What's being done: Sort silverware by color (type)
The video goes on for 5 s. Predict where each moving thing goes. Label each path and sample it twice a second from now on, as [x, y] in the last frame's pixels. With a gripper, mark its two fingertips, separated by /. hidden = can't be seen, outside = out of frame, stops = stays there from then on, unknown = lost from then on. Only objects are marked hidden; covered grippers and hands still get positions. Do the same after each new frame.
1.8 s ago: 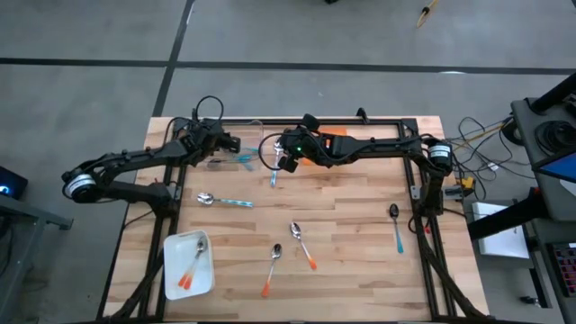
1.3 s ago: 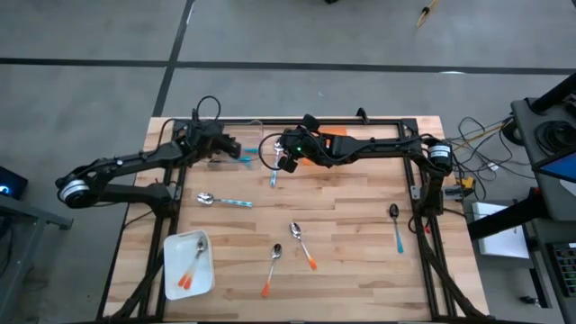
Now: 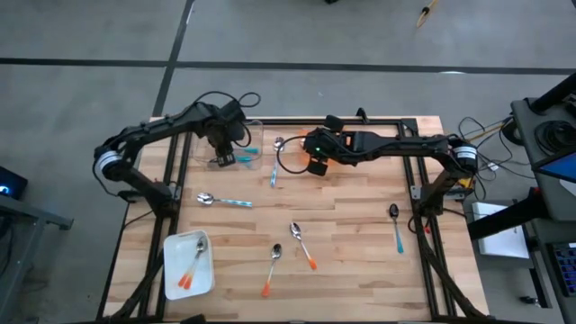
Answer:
robot's left gripper: [226, 147]/[227, 151] [223, 152]/[224, 156] [221, 155]/[223, 160] [226, 155]/[228, 160] [227, 158]/[228, 163] [229, 157]/[231, 162] [230, 153]/[231, 158] [232, 161]/[232, 165] stops

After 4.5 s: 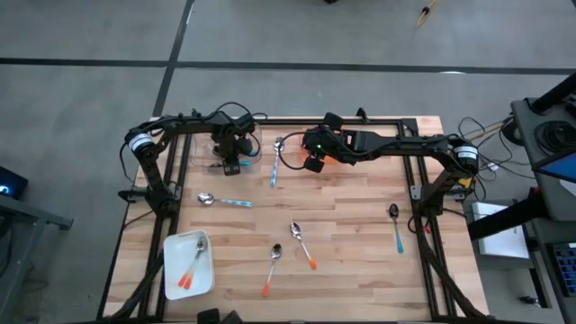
black spoon with teal handle: [230, 165] [230, 163] [230, 161] [230, 156] [233, 138] [243, 134] [257, 144] [264, 138] [274, 135] [284, 134] [284, 134]
robot's left gripper: [230, 162]/[231, 166] [230, 162]/[231, 165] [231, 164]/[231, 164] [230, 160]/[230, 160] [232, 145]/[232, 145] [252, 125]/[252, 125] [260, 136]/[260, 136] [267, 135]/[267, 135] [277, 131]/[277, 131] [286, 133]/[286, 133] [285, 132]/[286, 133]
robot's right gripper: [309, 141]/[312, 134] [309, 141]/[312, 134] [309, 141]/[312, 134] [309, 141]/[312, 134] [307, 140]/[311, 132] [284, 144]/[287, 136] [276, 144]/[280, 136] [275, 137]/[279, 129] [276, 133]/[281, 125] [280, 127]/[282, 124] [281, 127]/[281, 126]

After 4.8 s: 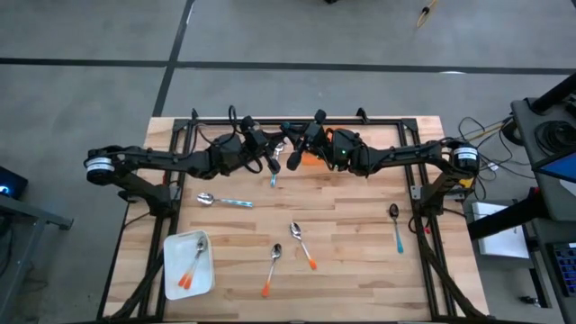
black spoon with teal handle: [284, 134] [284, 134] [290, 158] [297, 181] [301, 195] [301, 195] [301, 195] [301, 195] [301, 195] [300, 192] [299, 189]
robot's left gripper: [286, 133]/[286, 133] [285, 132]/[286, 135] [276, 132]/[278, 136] [283, 171]/[281, 175] [300, 180]/[297, 188] [311, 193]/[305, 202] [308, 197]/[307, 199] stops
robot's right gripper: [281, 126]/[281, 126] [281, 127]/[281, 127] [292, 128]/[292, 128] [305, 191]/[305, 191] [304, 197]/[304, 197] [304, 197]/[304, 197] [304, 197]/[304, 197] [304, 198]/[304, 198] [304, 197]/[304, 197] [303, 197]/[300, 194] [304, 197]/[297, 188]

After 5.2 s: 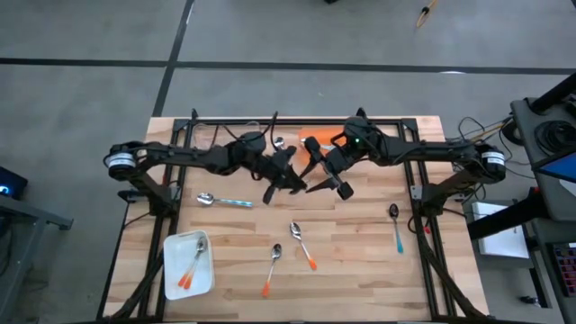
black spoon with teal handle: [299, 187] [264, 161] [234, 139] [224, 138] [227, 143] [231, 147] [234, 150] stops
robot's left gripper: [306, 187]/[306, 187] [277, 159]/[277, 159] [230, 138]/[230, 138] [222, 138]/[222, 138] [224, 139]/[224, 139] [225, 144]/[225, 144] [231, 150]/[231, 150] [232, 150]/[232, 151] [237, 144]/[237, 144] [261, 150]/[261, 150] [266, 166]/[266, 166]
robot's right gripper: [305, 192]/[298, 181] [302, 181]/[296, 169] [302, 180]/[296, 168] [303, 182]/[297, 170] [301, 180]/[296, 169] [301, 181]/[296, 169] [301, 181]/[296, 169] [302, 181]/[296, 170] [298, 174]/[294, 163] [294, 163]/[294, 153] [294, 172]/[295, 163]

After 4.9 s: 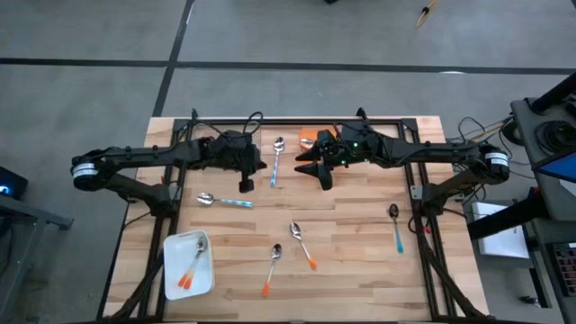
silver spoon with orange handle: [303, 246] [303, 246] [303, 246] [303, 246] [303, 246] [303, 246] [303, 246] [306, 242] [308, 226] [310, 203] [292, 198]
robot's left gripper: [266, 166]/[266, 166] [273, 162]/[273, 162] [276, 162]/[276, 162] [299, 175]/[299, 175] [292, 201]/[292, 201] [282, 224]/[282, 224] [276, 224]/[276, 224] [276, 224]/[276, 224] [278, 214]/[278, 214] [277, 205]/[277, 205] [278, 209]/[278, 209]
robot's right gripper: [294, 169]/[295, 160] [291, 193]/[290, 184] [295, 207]/[297, 200] [312, 229]/[317, 222] [315, 238]/[320, 231] [302, 247]/[309, 239] [298, 248]/[305, 240] [302, 242]/[302, 242] [321, 228]/[321, 228] [309, 201]/[310, 201] [291, 197]/[291, 196]

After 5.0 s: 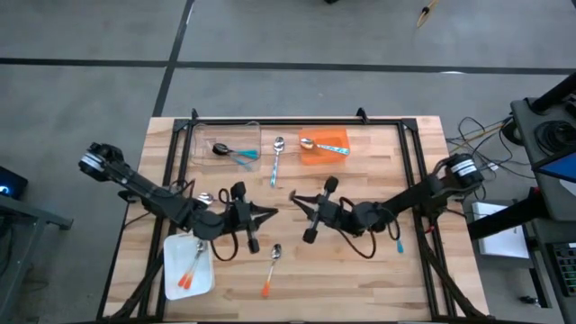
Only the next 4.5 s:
silver spoon with orange handle: [292, 198] [281, 197] [279, 195] [277, 198] [275, 197] [273, 193] [269, 188] [267, 186] [265, 185] [262, 201]
robot's left gripper: [278, 209]/[278, 209] [277, 202]/[278, 204] [274, 191]/[279, 201] [275, 187]/[281, 197] [277, 188]/[278, 189] [274, 185]/[275, 185] [269, 178]/[270, 178] [269, 178]/[269, 179] [269, 179]/[269, 179] [263, 182]/[264, 183]
robot's right gripper: [291, 197]/[291, 196] [281, 197]/[281, 196] [280, 195]/[280, 195] [279, 197]/[279, 197] [277, 198]/[277, 198] [276, 197]/[276, 197] [271, 193]/[271, 192] [270, 195]/[270, 195] [269, 196]/[270, 195] [272, 205]/[276, 195]

